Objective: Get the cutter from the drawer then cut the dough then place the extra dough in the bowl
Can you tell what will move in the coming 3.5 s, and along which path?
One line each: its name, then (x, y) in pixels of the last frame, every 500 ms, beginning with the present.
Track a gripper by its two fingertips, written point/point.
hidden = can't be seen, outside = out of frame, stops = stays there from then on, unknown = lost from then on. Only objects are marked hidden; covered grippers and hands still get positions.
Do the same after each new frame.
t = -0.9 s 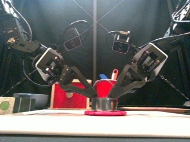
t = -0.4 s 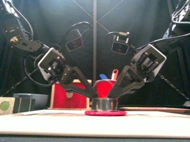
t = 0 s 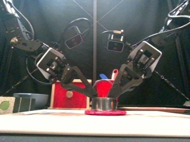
round metal cutter with handle: (104, 99) (103, 98) (103, 99) (98, 98) (96, 98) stops
flat pink dough: (105, 113) (104, 112) (103, 113) (99, 113) stops
left gripper: (96, 97)/(97, 96) (96, 93)/(97, 91) (99, 83)/(100, 81) (93, 80)/(94, 79) (86, 87)/(88, 85) (81, 99)/(83, 97) (81, 105)/(83, 103) (81, 109)/(83, 107)
right gripper: (108, 98)/(110, 97) (108, 96)/(109, 96) (106, 95)/(108, 95) (99, 87)/(102, 88) (95, 83)/(98, 84) (93, 82)/(96, 83) (92, 85)/(95, 87) (91, 87)/(94, 89)

